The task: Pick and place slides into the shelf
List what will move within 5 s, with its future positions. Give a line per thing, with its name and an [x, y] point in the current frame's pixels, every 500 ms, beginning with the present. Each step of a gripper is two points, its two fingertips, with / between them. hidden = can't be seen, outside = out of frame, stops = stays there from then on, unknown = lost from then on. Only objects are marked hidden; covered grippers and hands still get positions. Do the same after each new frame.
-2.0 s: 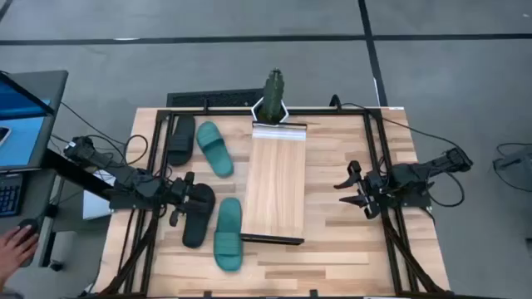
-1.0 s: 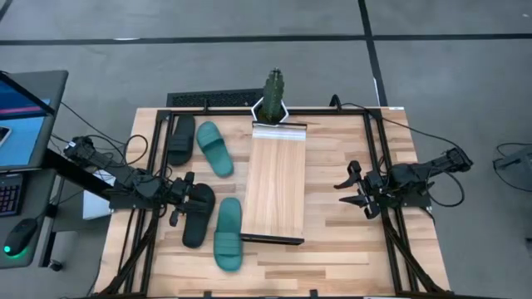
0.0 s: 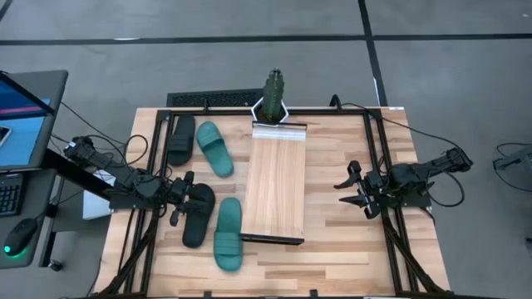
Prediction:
robot's left gripper: [208, 202]/[207, 208] [210, 186]/[210, 192] [208, 173]/[208, 176] [188, 143]/[189, 144] [166, 118]/[170, 121] [182, 139]/[185, 145] [175, 165]/[177, 171] [177, 167]/[179, 172] [185, 172]/[186, 177] [192, 203]/[190, 209] [197, 205]/[196, 211]

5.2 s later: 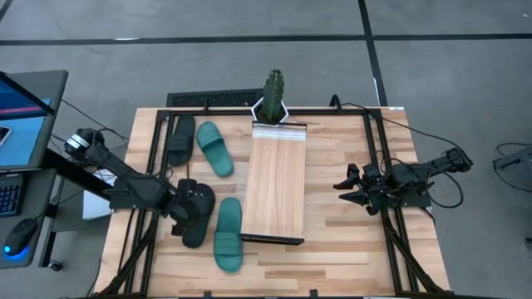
black slide sandal: [199, 215] [199, 215] [198, 218] [195, 224] [192, 230] stops
robot's left gripper: [195, 208]/[194, 214] [197, 204]/[196, 211] [198, 203]/[198, 210] [194, 216]/[193, 222] [190, 216]/[188, 222] [198, 191]/[197, 197] [192, 197]/[191, 200] [191, 197]/[191, 200] [190, 198]/[190, 201] [201, 197]/[201, 200] [200, 195]/[200, 198]

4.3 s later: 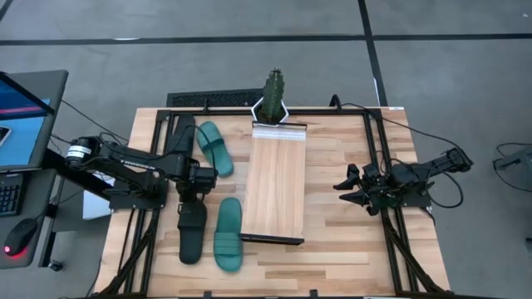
black slide sandal: [192, 231] [192, 231] [192, 231] [192, 231] [192, 230] [195, 234] [196, 236] [189, 225] [193, 205] [200, 182] [215, 166]
robot's left gripper: [191, 197]/[191, 199] [201, 198]/[201, 201] [195, 192]/[196, 198] [194, 195]/[194, 203] [191, 200]/[191, 208] [191, 205]/[192, 207] [190, 208]/[190, 208] [170, 198]/[170, 198] [169, 185]/[169, 185] [169, 166]/[169, 166] [179, 157]/[179, 157]

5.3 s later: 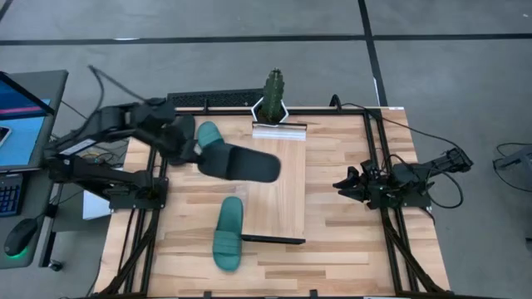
black slide sandal: [239, 163] [262, 143] [275, 143] [270, 133] [274, 139] stops
robot's left gripper: [203, 162]/[203, 162] [226, 145]/[226, 145] [242, 141]/[242, 141] [238, 136]/[238, 136] [241, 139]/[241, 139] [244, 140]/[244, 140] stops
robot's right gripper: [338, 192]/[334, 186] [339, 193]/[335, 188] [337, 189]/[334, 184] [336, 184]/[333, 179] stops

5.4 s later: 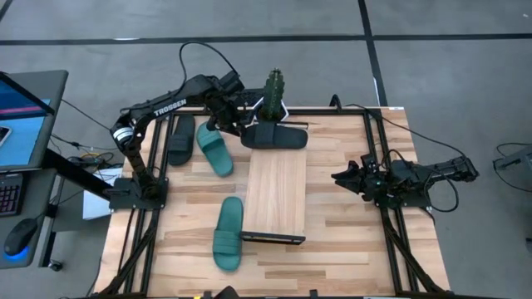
robot's left gripper: [241, 136]/[246, 135] [234, 136]/[243, 136] [208, 124]/[215, 128] [211, 132]/[216, 136] [196, 99]/[204, 104] [172, 140]/[179, 149] [177, 160]/[180, 169] stops

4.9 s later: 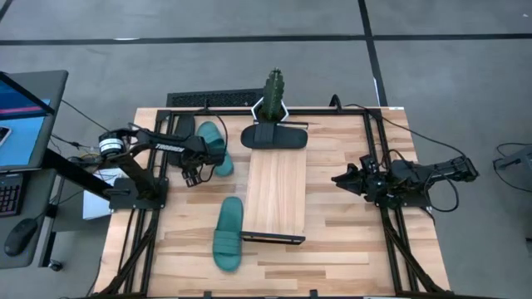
black slide sandal: [181, 140] [181, 140] [184, 140] [183, 135] [177, 123] [173, 107] [192, 95] [223, 108] [256, 122] [269, 135] [275, 140]
robot's left gripper: [180, 161]/[183, 170] [178, 160]/[182, 169] [171, 167]/[171, 169] [178, 165]/[178, 165] [177, 156]/[177, 156] [172, 144]/[172, 144] [182, 129]/[182, 129] [198, 126]/[198, 126] [217, 124]/[217, 124] [232, 130]/[232, 130] [237, 139]/[237, 139]

